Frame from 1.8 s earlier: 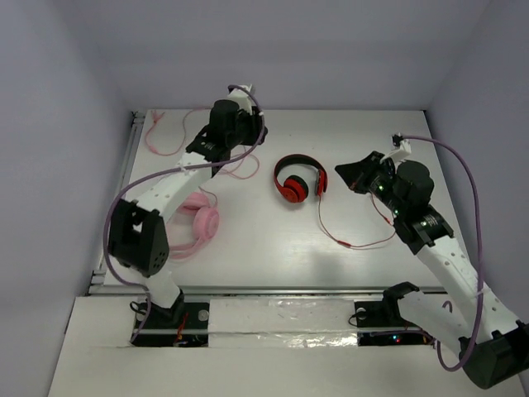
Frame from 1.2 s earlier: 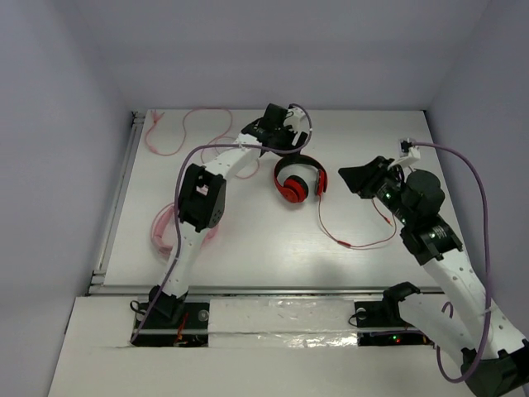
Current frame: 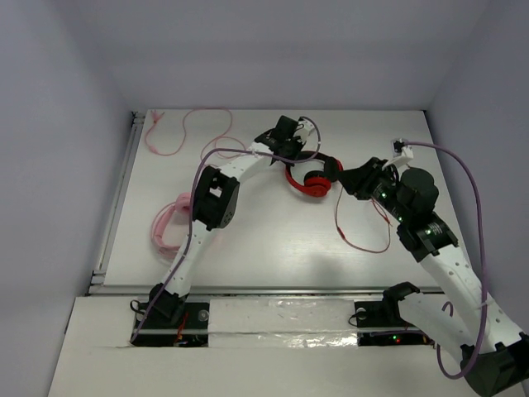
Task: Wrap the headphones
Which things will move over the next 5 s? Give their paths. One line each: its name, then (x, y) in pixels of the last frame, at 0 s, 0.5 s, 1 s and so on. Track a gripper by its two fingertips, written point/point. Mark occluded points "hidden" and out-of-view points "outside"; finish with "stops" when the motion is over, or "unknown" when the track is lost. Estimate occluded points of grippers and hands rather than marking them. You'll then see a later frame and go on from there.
red and black headphones with red cable: (313, 175) (305, 161) (292, 142) (282, 130) (272, 110) (260, 105) (250, 112) (239, 114) (259, 139) (281, 181) (289, 219)
robot's left gripper: (294, 162)/(294, 162) (284, 159)/(285, 159) (268, 124)/(269, 124) (260, 123)/(261, 123) (253, 102)/(254, 102) (252, 88)/(252, 88) (246, 121)/(247, 121) (222, 131)/(222, 131) (228, 146)/(229, 146) (247, 176)/(248, 176) (270, 199)/(270, 199)
robot's right gripper: (336, 171)/(341, 172) (334, 178)/(340, 178) (327, 177)/(345, 177) (316, 183)/(329, 181) (315, 186)/(327, 185) (321, 195)/(323, 195) (316, 196)/(316, 196) (281, 233)/(281, 233) (258, 246)/(258, 246) (281, 235)/(281, 235) (303, 216)/(303, 216)

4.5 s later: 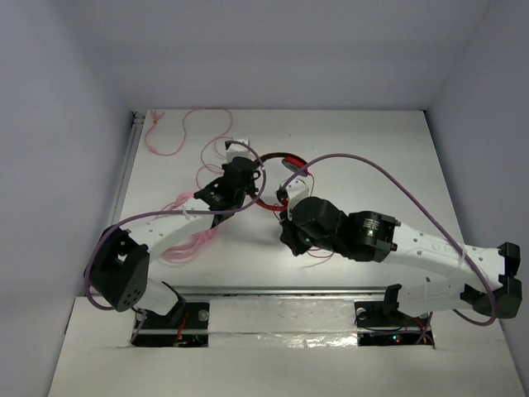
red and black headphones with red cable: (281, 181) (289, 219) (288, 227) (288, 233) (286, 221) (285, 201) (284, 180) (281, 164) (272, 153) (272, 159) (281, 197)
robot's left gripper: (247, 176)/(248, 176) (270, 199)/(270, 199) (271, 201)/(271, 202) (272, 205)/(272, 206) (271, 190)/(271, 190) (264, 171)/(265, 171) (259, 157)/(260, 157) (252, 143)/(252, 144) (239, 140)/(240, 140) (237, 160)/(238, 159) (246, 189)/(247, 189)
robot's right gripper: (281, 235)/(281, 235) (304, 216)/(304, 216) (314, 204)/(314, 204) (316, 199)/(316, 199) (323, 205)/(326, 204) (292, 219)/(304, 212) (284, 222)/(299, 213) (286, 230)/(293, 226) (282, 235)/(282, 235) (272, 252)/(272, 252) (278, 251)/(278, 251)

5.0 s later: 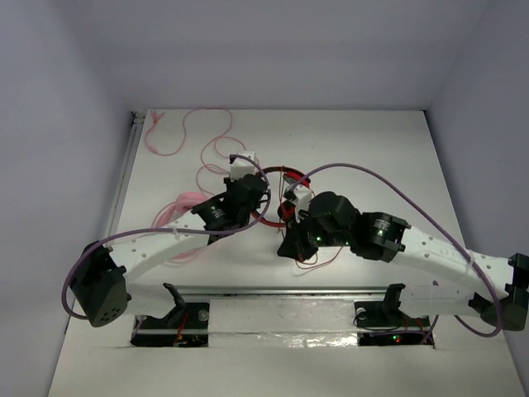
red and black headphones with red cable: (281, 197) (281, 232) (283, 239) (285, 232) (285, 210) (285, 200) (284, 195) (282, 182) (276, 161) (268, 163) (272, 210)
robot's left gripper: (246, 189)/(247, 189) (253, 210)/(253, 211) (260, 216)/(261, 216) (260, 210)/(260, 210) (258, 187)/(258, 188) (256, 175)/(257, 176) (256, 171)/(257, 172) (256, 164)/(257, 164) (242, 157)/(243, 157) (231, 162)/(232, 162) (237, 201)/(238, 201)
robot's right gripper: (278, 251)/(278, 251) (295, 229)/(295, 229) (309, 213)/(315, 210) (319, 206)/(326, 205) (310, 214)/(320, 212) (303, 220)/(319, 220) (298, 226)/(312, 227) (298, 237)/(298, 237) (288, 265)/(288, 265) (281, 270)/(281, 270) (289, 249)/(289, 249)

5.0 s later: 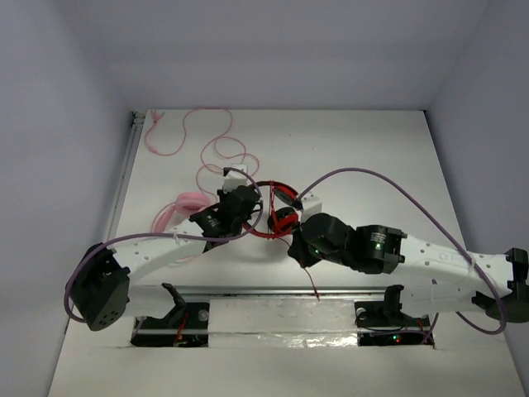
red and black headphones with red cable: (272, 210) (278, 241) (282, 242) (287, 242) (290, 233) (293, 222) (297, 211) (302, 214) (313, 216) stops
robot's left gripper: (237, 201)/(238, 201) (249, 224)/(250, 225) (260, 226)/(261, 227) (265, 219)/(266, 220) (267, 207)/(267, 208) (273, 196)/(274, 196) (269, 190)/(270, 191) (273, 198)/(273, 198) (284, 205)/(285, 205) (282, 198)/(287, 199) (261, 187)/(285, 188)
robot's right gripper: (290, 249)/(290, 249) (307, 226)/(307, 226) (316, 210)/(316, 210) (317, 207)/(317, 207) (312, 202)/(313, 202) (319, 198)/(323, 197) (327, 207)/(340, 207) (352, 198)/(373, 206) (356, 196)/(377, 207) (346, 197)/(367, 207) (356, 200)/(364, 203)

